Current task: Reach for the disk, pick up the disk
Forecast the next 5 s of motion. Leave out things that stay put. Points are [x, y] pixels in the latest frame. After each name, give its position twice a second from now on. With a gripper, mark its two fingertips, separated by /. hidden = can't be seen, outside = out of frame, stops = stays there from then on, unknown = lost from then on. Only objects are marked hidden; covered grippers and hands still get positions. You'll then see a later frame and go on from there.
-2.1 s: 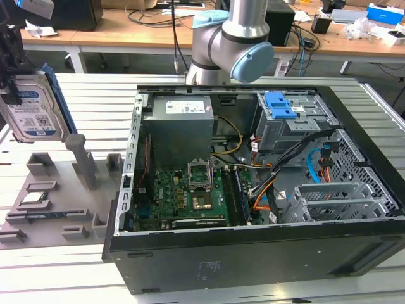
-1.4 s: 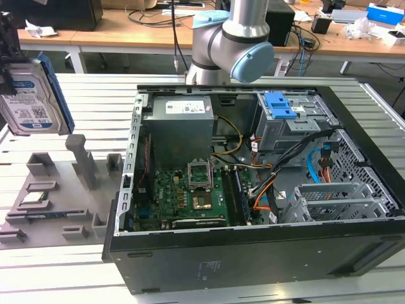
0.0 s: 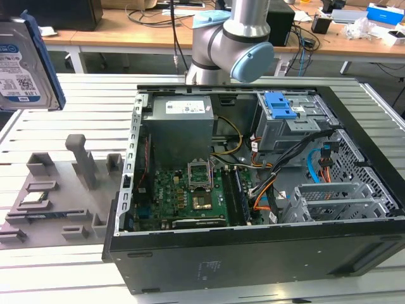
hard disk in blue caddy: [19, 65] [16, 58] [13, 50] [8, 41] [11, 39] [15, 37] [18, 36] [21, 34] [31, 34] [46, 34] [61, 34]
gripper: outside outside outside outside outside outside outside outside [1, 15]/outside [22, 15]/[13, 22] [35, 15]/[28, 22]

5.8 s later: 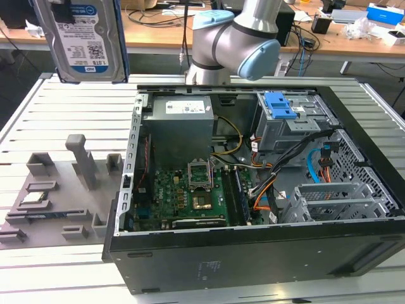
hard disk in blue caddy: [85, 34] [97, 35] [110, 36] [123, 36] [136, 38] [148, 41] [156, 43] [166, 44] [179, 44] [197, 45] [215, 45]
gripper: [64, 15]/[58, 22] [79, 16]/[74, 22] [89, 16]/[84, 23] [103, 18]/[99, 25] [118, 20]/[116, 27] [131, 24]/[129, 31] [140, 27]/[139, 34] [151, 28]/[150, 35] [167, 28]/[167, 35] [182, 29]/[182, 35] [201, 29]/[202, 36]

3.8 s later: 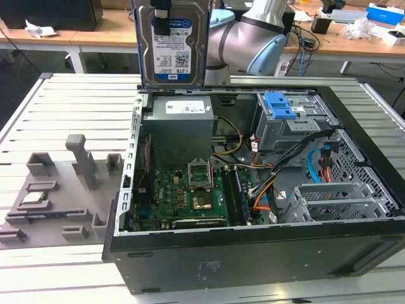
hard disk in blue caddy: [172, 44] [190, 45] [208, 45] [226, 46] [233, 46] [238, 46] [239, 47] [240, 50] [242, 54] [244, 58] [245, 62]
gripper: [158, 28]/[158, 35] [176, 28]/[176, 35] [195, 29]/[196, 36] [208, 29]/[210, 36] [221, 30]/[224, 36] [222, 30]/[225, 36] [223, 31]/[225, 38] [224, 35]/[227, 42] [225, 39]/[228, 46] [227, 43]/[230, 51] [228, 47]/[231, 55]

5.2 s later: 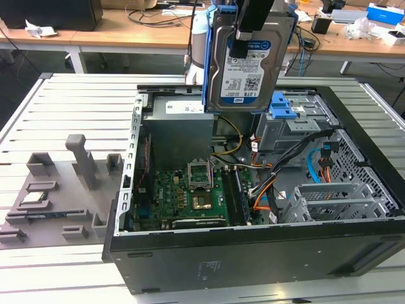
hard disk in blue caddy: [246, 63] [247, 67] [248, 70] [249, 73] [251, 78] [253, 82] [254, 86] [258, 94] [260, 100] [263, 107] [266, 115]
gripper: [228, 48]/[231, 57] [230, 53]/[233, 62] [231, 56]/[234, 65] [232, 59]/[235, 68] [233, 64]/[237, 74] [235, 69]/[239, 80] [236, 73]/[240, 85] [238, 80]/[243, 92] [240, 86]/[245, 99] [243, 94]/[248, 109] [245, 102]/[251, 117]

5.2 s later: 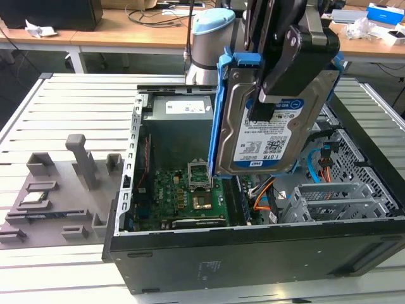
hard disk in blue caddy: [268, 117] [271, 126] [275, 134] [278, 141] [281, 146] [283, 145] [287, 143] [297, 143] [317, 143] [338, 144] [358, 145]
gripper: [246, 105]/[252, 120] [248, 111]/[254, 128] [251, 119]/[257, 137] [254, 128]/[260, 147] [255, 133]/[262, 153] [257, 132]/[265, 152] [259, 130]/[267, 150] [284, 128]/[293, 148] [310, 131]/[320, 150] [330, 129]/[341, 148] [348, 129]/[360, 147]

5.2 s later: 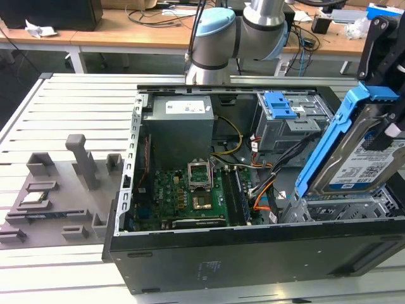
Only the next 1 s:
hard disk in blue caddy: [366, 145] [368, 149] [370, 153]
gripper: [352, 130]/[365, 147] [358, 134]/[371, 152] [358, 140]/[370, 157]

